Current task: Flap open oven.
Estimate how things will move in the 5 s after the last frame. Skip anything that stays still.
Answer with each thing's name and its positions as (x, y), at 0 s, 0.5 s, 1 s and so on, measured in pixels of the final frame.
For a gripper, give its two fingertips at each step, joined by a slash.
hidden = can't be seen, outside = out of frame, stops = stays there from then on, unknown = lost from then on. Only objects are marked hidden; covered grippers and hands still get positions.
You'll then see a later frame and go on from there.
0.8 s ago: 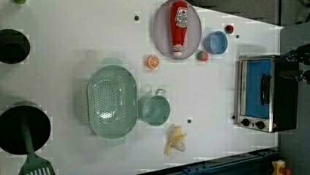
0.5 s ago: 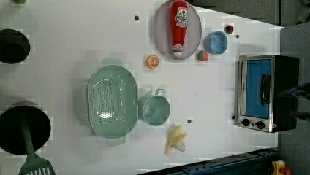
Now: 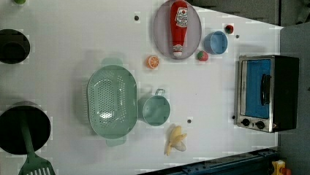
blue oven door with black handle: (258, 89) (258, 89) (258, 89) (258, 89) (258, 89) (258, 89) (258, 89) (253, 89) (246, 88) (238, 88) (232, 88)
robot gripper: outside (289, 100)/(293, 104) (292, 97)/(294, 99) (292, 94)/(293, 96) (281, 92)/(282, 94) (268, 91)/(270, 93) (265, 91)/(266, 93) (255, 91)/(257, 93) (242, 90)/(244, 92) (229, 90)/(230, 92) (220, 89)/(222, 92)

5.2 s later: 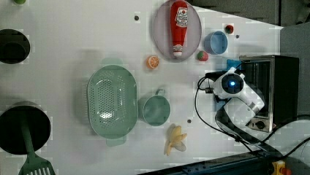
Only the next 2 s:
robot gripper: (218, 89)/(219, 91) (220, 76)/(221, 80) (255, 77)/(258, 82) (289, 87)/(291, 92) (300, 95)/(302, 101)

